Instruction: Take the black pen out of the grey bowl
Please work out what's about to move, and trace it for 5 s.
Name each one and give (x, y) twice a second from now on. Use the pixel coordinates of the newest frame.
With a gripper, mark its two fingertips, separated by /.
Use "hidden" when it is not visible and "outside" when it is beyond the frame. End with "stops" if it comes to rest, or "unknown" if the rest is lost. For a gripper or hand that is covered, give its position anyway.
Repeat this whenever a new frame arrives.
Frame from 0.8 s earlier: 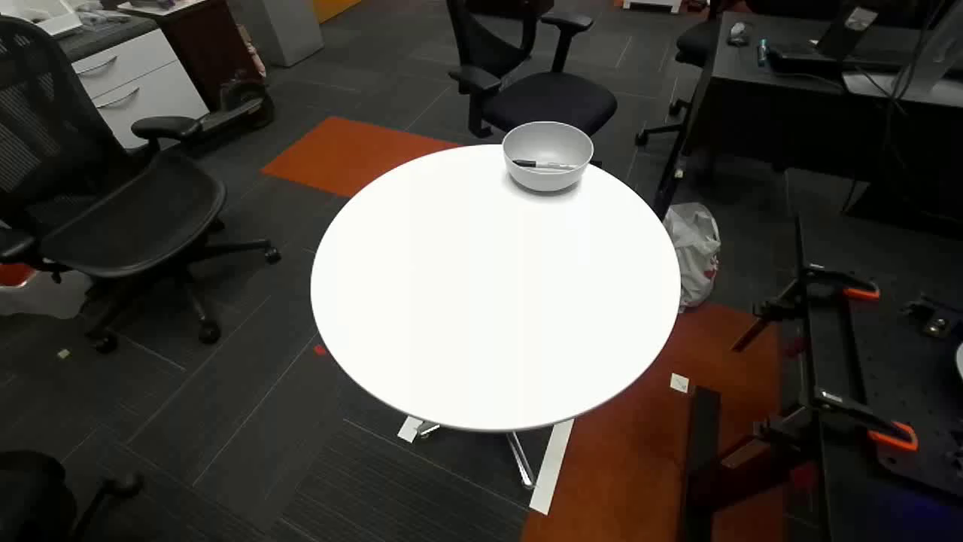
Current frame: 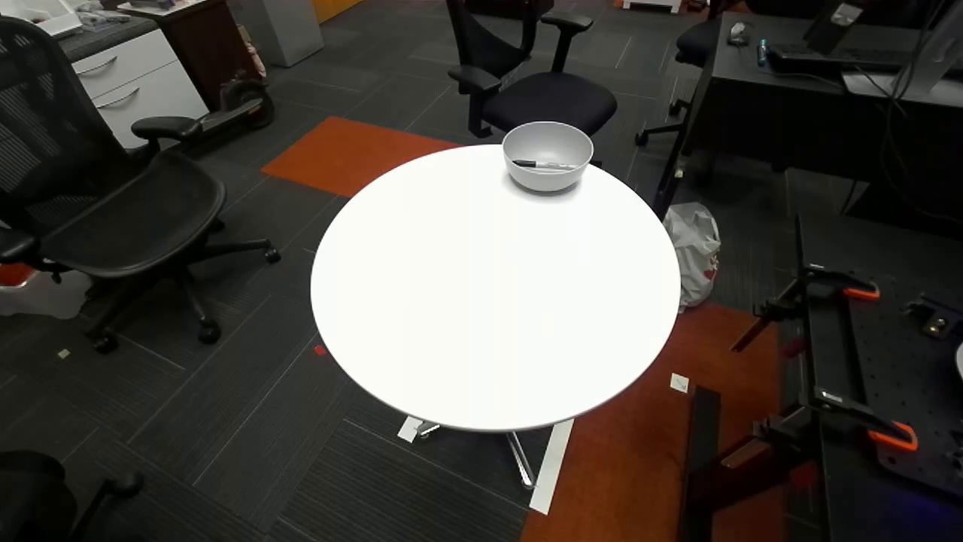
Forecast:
gripper: (811, 40)/(816, 49) (702, 35)/(701, 65) (612, 57)/(609, 94) (576, 63)/(575, 98) (567, 84)/(570, 115) (562, 97)/(566, 127) (555, 110)/(558, 140) (554, 131)/(557, 161) (549, 138)/(551, 167) (542, 147)/(543, 175) (536, 160)/(537, 172)

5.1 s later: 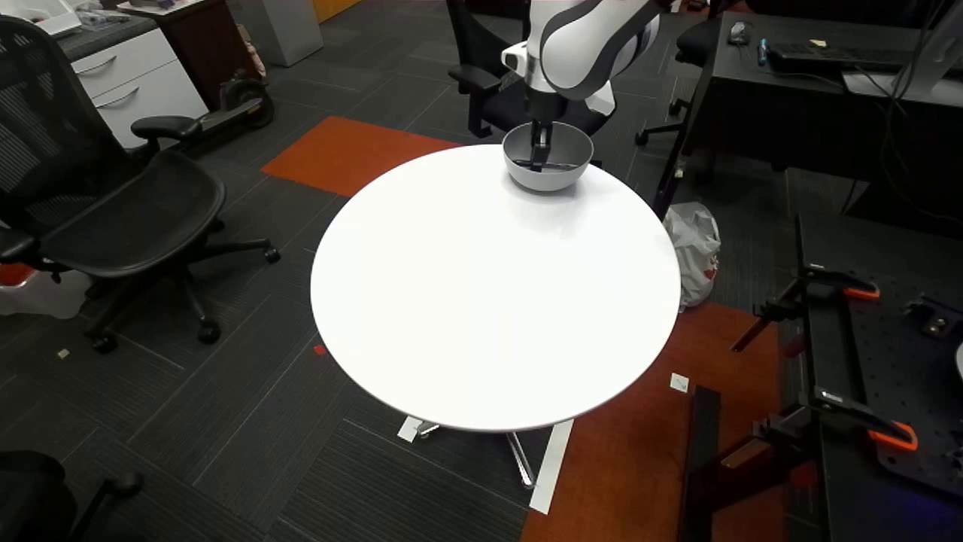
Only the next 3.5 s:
black marker pen: (545, 164) (543, 156) (536, 107) (505, 128) (475, 150) (446, 170) (439, 175) (432, 180)
gripper: (536, 161)/(536, 171) (534, 160)/(534, 164) (523, 107)/(523, 113) (483, 105)/(484, 112) (448, 153)/(451, 159) (436, 175)/(439, 181) (435, 180)/(441, 191) (425, 154)/(442, 185)

